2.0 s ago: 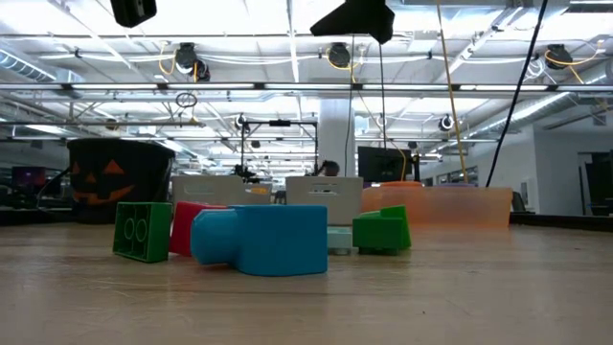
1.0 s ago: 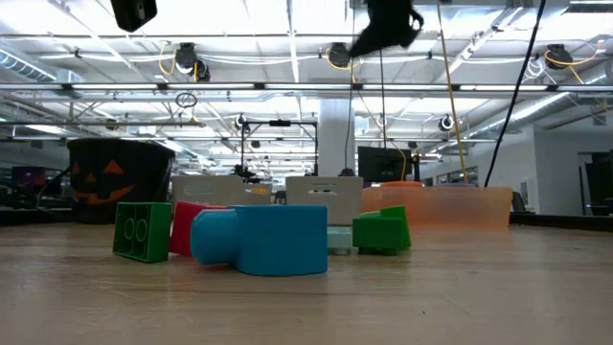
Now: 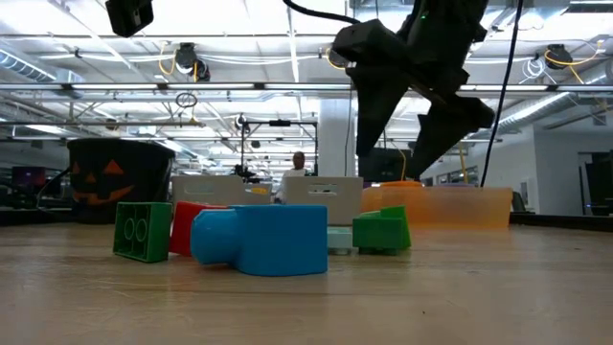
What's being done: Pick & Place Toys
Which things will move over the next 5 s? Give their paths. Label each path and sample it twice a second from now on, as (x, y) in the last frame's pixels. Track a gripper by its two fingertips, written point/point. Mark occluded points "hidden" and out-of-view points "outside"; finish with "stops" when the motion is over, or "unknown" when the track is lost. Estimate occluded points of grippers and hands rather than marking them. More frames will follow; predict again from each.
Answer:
light green toy block: (385, 228) (385, 228) (388, 228) (407, 225) (383, 219) stops
robot's left gripper: outside outside outside outside outside outside outside outside (209, 4)/outside stops
robot's right gripper: (361, 145)/(408, 166) (367, 181)/(422, 201) (378, 193)/(416, 205) (390, 209)/(402, 213) (315, 111)/(318, 114) (312, 78)/(318, 87) (309, 46)/(331, 92) (336, 82)/(362, 120) (358, 147)/(388, 172) (367, 183)/(397, 202) (374, 192)/(393, 202)

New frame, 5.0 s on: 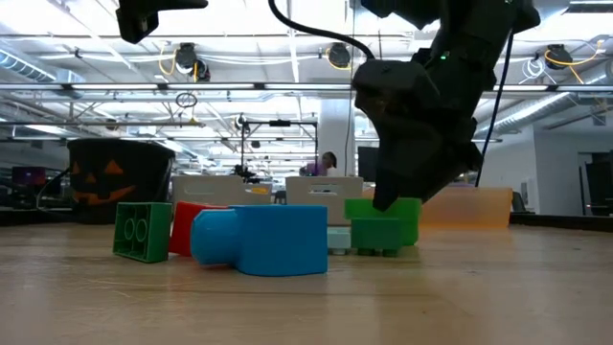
light green toy block: (383, 221) (376, 219) (364, 192) (334, 72) hidden hidden hidden hidden hidden hidden hidden
robot's left gripper: (209, 3)/outside (209, 3)/outside (209, 3)/outside (205, 5)/outside outside outside outside outside outside outside outside
robot's right gripper: (374, 192)/(393, 202) (376, 193)/(386, 198) (367, 178)/(378, 185) (339, 62)/(346, 76) outside outside outside outside outside outside outside

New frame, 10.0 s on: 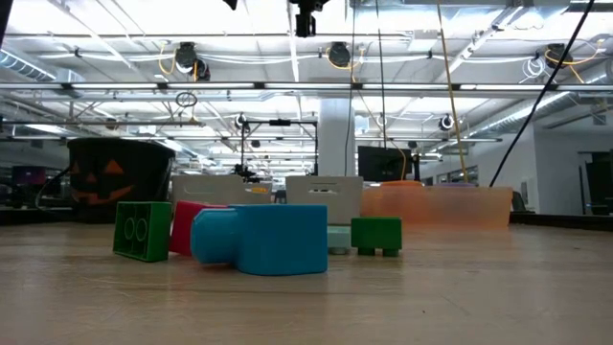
light green toy block: hidden hidden hidden hidden (331, 31) (328, 20) (326, 16) (326, 21) (325, 24) (313, 31) (270, 59)
robot's left gripper: outside outside outside outside (324, 21)/outside (328, 30)/outside (322, 45)/(323, 15) (320, 44)/(321, 23) (320, 40)/(321, 24) (313, 42)/(314, 28) (267, 65)/(273, 58)
robot's right gripper: outside outside outside (362, 12)/(363, 27) (335, 33)/(335, 48) (330, 14)/(329, 30) (329, 10)/(328, 26) (329, 11)/(328, 27) (330, 7)/(328, 29) (345, 2)/(344, 30) (380, 24)/(384, 41)

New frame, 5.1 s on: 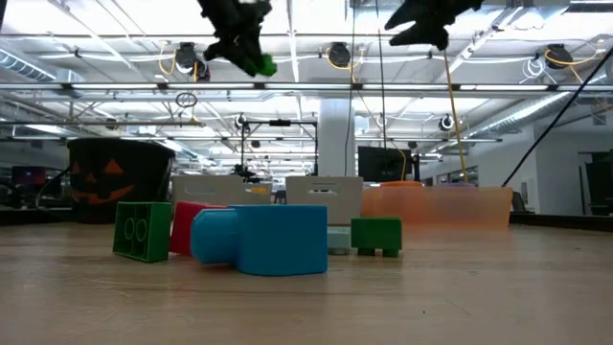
light green toy block: (260, 65) (245, 120) (240, 150) (241, 170) (241, 179) stops
robot's left gripper: (258, 74)/(265, 68) (247, 132)/(258, 129) (236, 159)/(248, 156) (230, 179)/(240, 176) (240, 191)/(249, 189) (237, 192)/(251, 189) (233, 170)/(253, 165) (265, 77)/(279, 55) outside outside (284, 15)/outside
robot's right gripper: (385, 29)/(391, 44) (410, 51)/(418, 61) (405, 75)/(412, 88) (400, 78)/(409, 90) (398, 86)/(408, 99) (398, 87)/(408, 99) (398, 86)/(408, 99) (397, 84)/(406, 96) (400, 90)/(410, 103) (396, 78)/(402, 95) (381, 26)/(382, 52)

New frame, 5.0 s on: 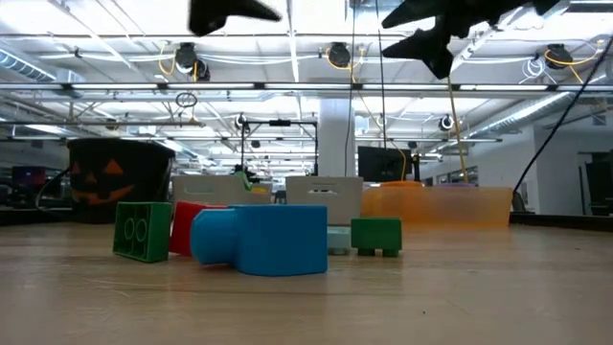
dark green toy brick: (376, 236) (376, 236) (376, 236) (376, 236) (376, 236) (379, 235) (374, 197) (367, 150) (361, 112) hidden hidden
robot's left gripper: (284, 15)/outside (183, 18)/outside outside outside outside outside outside outside (184, 5)/outside outside outside
robot's right gripper: (381, 26)/(382, 52) (351, 18)/(356, 46) (373, 99)/(376, 121) (382, 178)/(387, 189) (348, 168)/(357, 181) (358, 200)/(367, 208) (367, 206)/(375, 212) (372, 208)/(376, 212) (343, 49)/(348, 67) outside outside

